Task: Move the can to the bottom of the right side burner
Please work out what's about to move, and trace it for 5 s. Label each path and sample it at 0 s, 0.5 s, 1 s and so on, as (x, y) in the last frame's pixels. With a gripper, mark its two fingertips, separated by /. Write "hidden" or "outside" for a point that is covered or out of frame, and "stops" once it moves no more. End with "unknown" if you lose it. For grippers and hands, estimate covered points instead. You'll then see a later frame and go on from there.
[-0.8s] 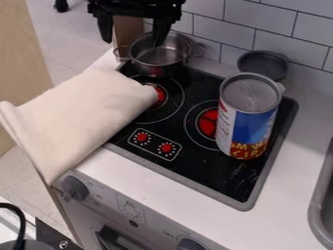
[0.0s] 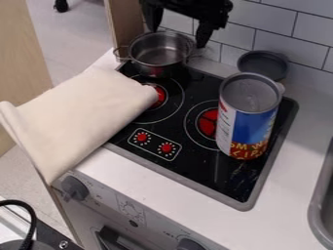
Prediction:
blue labeled can: (247, 116) (247, 116) (247, 116) (248, 116) (241, 117) (220, 119) (204, 121) (197, 124) (197, 129) (197, 128) (198, 126)
black robot gripper: (153, 31)/(200, 47) (195, 40)/(237, 63) (235, 51)/(274, 78) (258, 67)/(300, 96) (257, 79)/(297, 108) (230, 80)/(264, 108) (209, 83)/(240, 110) (200, 89)/(233, 117) (195, 89)/(229, 117) (180, 71)/(218, 95) (165, 53)/(206, 74)

